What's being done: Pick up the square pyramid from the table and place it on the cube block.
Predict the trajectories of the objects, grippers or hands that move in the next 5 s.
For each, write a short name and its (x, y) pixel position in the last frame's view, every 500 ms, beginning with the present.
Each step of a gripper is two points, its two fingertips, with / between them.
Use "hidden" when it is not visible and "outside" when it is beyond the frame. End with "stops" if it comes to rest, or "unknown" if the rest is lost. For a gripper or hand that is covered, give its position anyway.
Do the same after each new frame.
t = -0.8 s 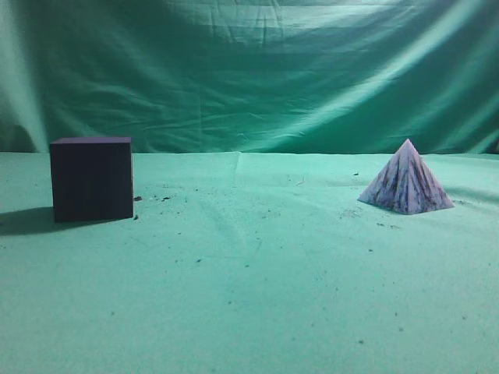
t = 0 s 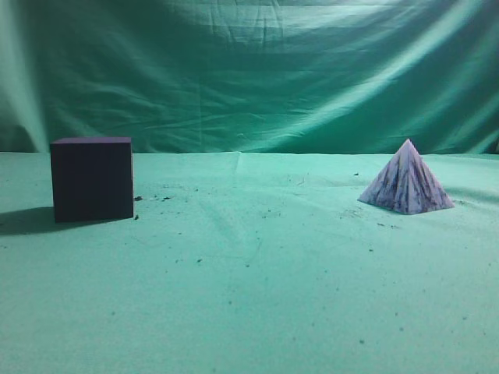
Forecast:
marbled square pyramid: (406, 182) (406, 182) (406, 182) (406, 182) (406, 182) (406, 182) (405, 183) (396, 118) (291, 51) (91, 23) (86, 86)
black robot gripper: outside outside outside outside (399, 117)/(483, 122) (371, 179)/(441, 172) (374, 204)/(426, 188) (368, 140)/(418, 124) (259, 66)/(314, 57) (52, 27)/(118, 27) (37, 93)/(121, 86)

